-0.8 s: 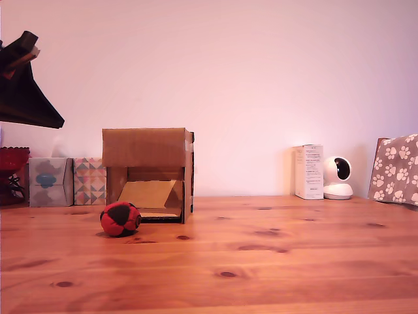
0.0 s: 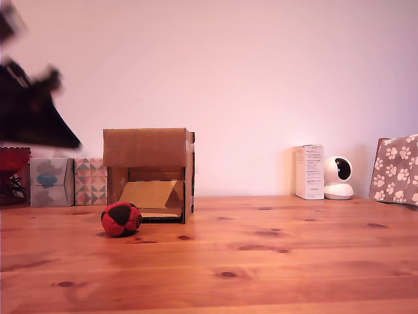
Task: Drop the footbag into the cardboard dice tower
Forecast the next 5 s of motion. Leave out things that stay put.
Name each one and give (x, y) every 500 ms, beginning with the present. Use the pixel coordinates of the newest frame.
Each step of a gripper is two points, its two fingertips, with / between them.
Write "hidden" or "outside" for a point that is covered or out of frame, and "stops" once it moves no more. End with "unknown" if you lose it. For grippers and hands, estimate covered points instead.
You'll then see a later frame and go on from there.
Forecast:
red and black footbag: (120, 219) (120, 219) (120, 219) (120, 219) (117, 219) (103, 168) (101, 107) (125, 62) (145, 86) (151, 95) (145, 164)
black robot gripper: (78, 146)/(76, 145) (104, 168)/(81, 170) (125, 189)/(90, 192) (138, 217)/(107, 216) (132, 219)/(110, 218) (115, 165)/(99, 165) (111, 103)/(98, 103) (135, 60)/(124, 62) (155, 84)/(145, 84) (164, 95)/(150, 92) (164, 80)/(155, 78)

